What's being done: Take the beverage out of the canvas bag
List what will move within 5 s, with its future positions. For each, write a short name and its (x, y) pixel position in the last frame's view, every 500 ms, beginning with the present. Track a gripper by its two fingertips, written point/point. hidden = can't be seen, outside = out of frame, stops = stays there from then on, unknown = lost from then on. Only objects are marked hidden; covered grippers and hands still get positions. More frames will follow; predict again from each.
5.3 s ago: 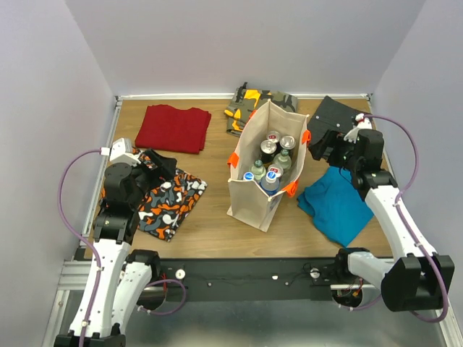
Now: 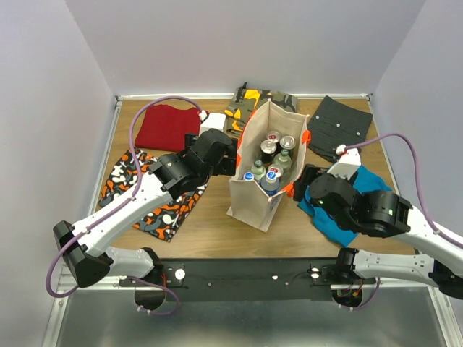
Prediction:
robot's left gripper: (203, 157)/(231, 161) (203, 155)/(230, 158) (208, 154)/(235, 158) (215, 159)/(241, 166) (232, 163)/(257, 173) (232, 178)/(255, 190) (224, 186)/(248, 197) (229, 142)/(258, 156) (254, 165)/(276, 181) (248, 175)/(270, 187) (241, 176)/(262, 186)
robot's right gripper: (297, 182)/(324, 186) (324, 132)/(350, 141) (304, 155)/(326, 157) (294, 179)/(313, 180) (291, 187)/(308, 187) (290, 192)/(306, 191) (288, 195)/(304, 194) (287, 196)/(303, 194) (286, 198)/(303, 195) (285, 198)/(302, 195) (281, 184)/(299, 182)

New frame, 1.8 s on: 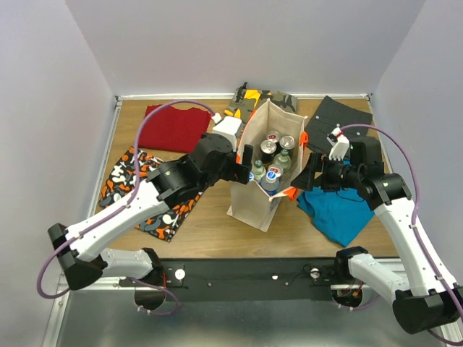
robot's left gripper: (225, 157)/(251, 166) (234, 171)/(259, 183) (226, 186)/(250, 198) (221, 162)/(248, 174) (254, 151)/(280, 167) (250, 174)/(272, 187) (242, 174)/(264, 185) (242, 176)/(262, 186) (243, 164)/(266, 173) (244, 162)/(269, 173) (250, 168)/(272, 177)
robot's right gripper: (292, 184)/(310, 184) (290, 190)/(307, 189) (288, 194)/(305, 193) (287, 196)/(303, 194) (286, 197)/(303, 195) (285, 199)/(302, 196) (284, 183)/(302, 180) (265, 197)/(286, 192) (271, 195)/(293, 192) (269, 203)/(290, 199) (270, 205)/(291, 201)

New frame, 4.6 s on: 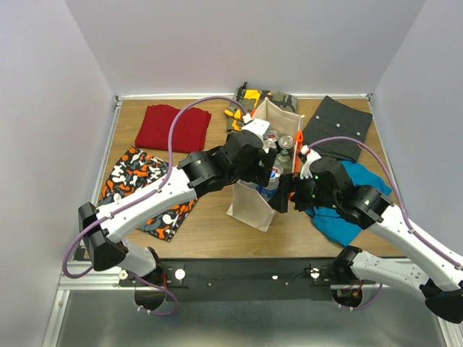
robot's left gripper: (244, 163)/(269, 173) (250, 168)/(272, 178) (242, 171)/(264, 179) (241, 171)/(262, 178) (240, 165)/(261, 171) (242, 170)/(261, 178) (243, 172)/(261, 180) (245, 174)/(258, 180) (247, 176)/(255, 180) (247, 175)/(255, 179) (248, 169)/(256, 174)

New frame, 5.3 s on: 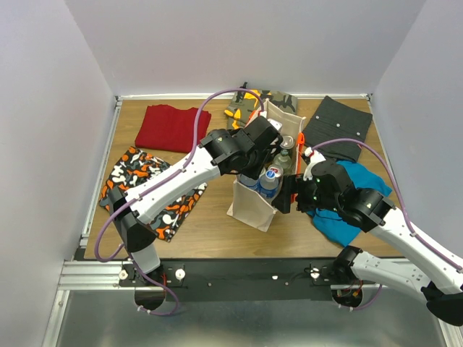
clear water bottle with blue label: (249, 181) (249, 184) (248, 177) (248, 171) (247, 167) (242, 157) (236, 143) (218, 143) (206, 135) (203, 139) (209, 135)
robot's left gripper: (248, 167)/(256, 172) (247, 170)/(255, 175) (249, 156)/(258, 161) (248, 155)/(256, 160) (244, 149)/(252, 153) (235, 136)/(245, 141) (225, 119)/(235, 123) (214, 105)/(225, 109) (199, 100)/(210, 102) (197, 107)/(207, 109) (203, 107)/(212, 108)
robot's right gripper: (273, 203)/(295, 199) (273, 203)/(295, 199) (273, 203)/(295, 198) (273, 203)/(295, 198) (274, 201)/(296, 197) (274, 200)/(296, 195) (274, 199)/(296, 194) (275, 200)/(297, 195) (276, 201)/(299, 196) (277, 197)/(299, 192) (281, 190)/(304, 186)

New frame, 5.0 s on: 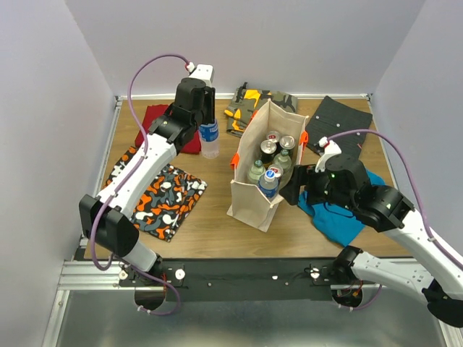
robot's left gripper: (203, 107)/(212, 108) (209, 108)/(217, 109) (209, 112)/(217, 113) (208, 109)/(215, 110) (208, 108)/(216, 109) (205, 106)/(218, 108) (192, 102)/(217, 105) (211, 112)/(235, 120) (255, 148)/(276, 166) (267, 164)/(286, 182) (261, 168)/(282, 184)
robot's right gripper: (281, 191)/(304, 187) (282, 186)/(306, 183) (284, 186)/(308, 183) (284, 187)/(308, 184) (283, 187)/(308, 184) (283, 187)/(308, 184) (285, 185)/(310, 183) (283, 191)/(307, 188) (289, 187)/(313, 184) (291, 178)/(317, 177) (297, 174)/(323, 175)

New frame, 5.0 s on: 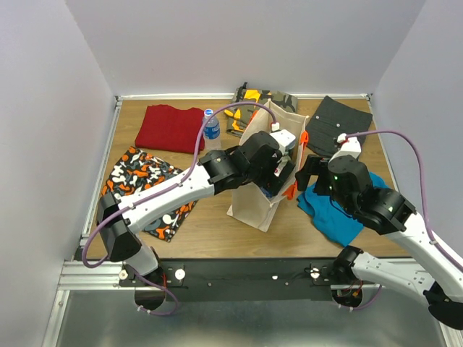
robot's left gripper: (261, 167)/(282, 184) (263, 170)/(283, 184) (267, 168)/(285, 180) (266, 170)/(283, 182) (266, 172)/(281, 183) (266, 174)/(279, 182) (268, 175)/(277, 181) (269, 174)/(277, 179) (269, 174)/(277, 179) (268, 175)/(275, 181) (264, 177)/(272, 182)

